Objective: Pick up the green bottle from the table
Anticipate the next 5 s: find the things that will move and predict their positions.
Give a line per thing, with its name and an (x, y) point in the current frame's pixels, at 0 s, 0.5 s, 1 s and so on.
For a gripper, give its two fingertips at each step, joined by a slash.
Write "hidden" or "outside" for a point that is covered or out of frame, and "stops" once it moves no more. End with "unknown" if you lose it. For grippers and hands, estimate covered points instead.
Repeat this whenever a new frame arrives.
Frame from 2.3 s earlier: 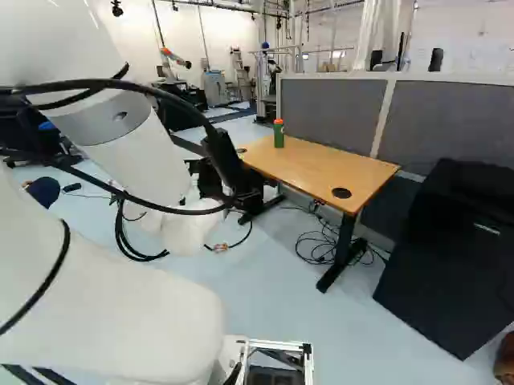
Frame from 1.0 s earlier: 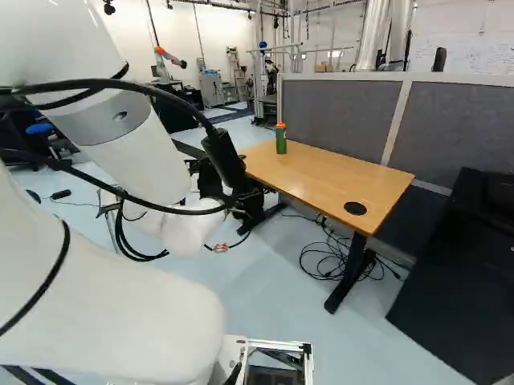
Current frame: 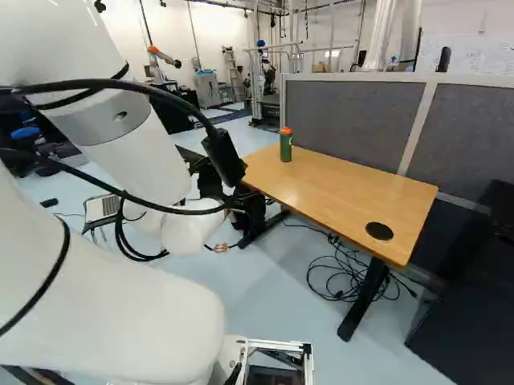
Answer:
green bottle with orange cap: (286, 144) (289, 149) (289, 154) (283, 158) (275, 162) (268, 167) (263, 169) stops
robot's right gripper: (222, 190)/(258, 191) (222, 190)/(258, 191) (222, 190)/(258, 191) (222, 190)/(258, 191) (222, 190)/(258, 191) (222, 190)/(258, 191) (223, 184)/(257, 185) (224, 179)/(256, 181) (228, 180)/(258, 181) (233, 174)/(261, 176) (242, 174)/(270, 177)

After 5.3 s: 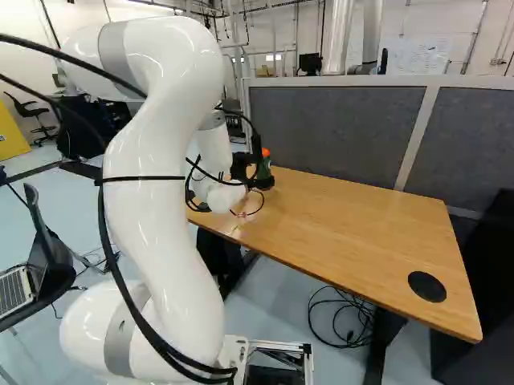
green bottle with orange cap: (263, 169) (263, 169) (263, 169) (263, 168) (263, 166) (262, 164) (261, 161) (260, 158) (257, 156) (254, 158) (248, 165)
robot's right gripper: (247, 175)/(274, 178) (250, 172)/(275, 176) (254, 169)/(279, 172) (263, 166)/(276, 168) (264, 168)/(275, 169) (263, 165)/(274, 167) (261, 162)/(273, 164) (259, 159)/(272, 161) (257, 155)/(271, 157) (255, 156)/(270, 158) (249, 163)/(264, 165)

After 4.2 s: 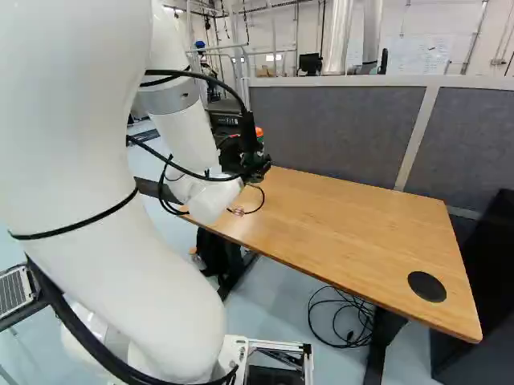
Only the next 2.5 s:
green bottle with orange cap: (256, 156) (253, 160) (245, 169) (237, 179) (234, 184) (233, 187)
robot's right gripper: (256, 155)/(271, 157) (253, 158)/(268, 160) (245, 168)/(260, 170) (237, 182)/(253, 182) (233, 189)/(249, 189) (233, 189)/(249, 190)

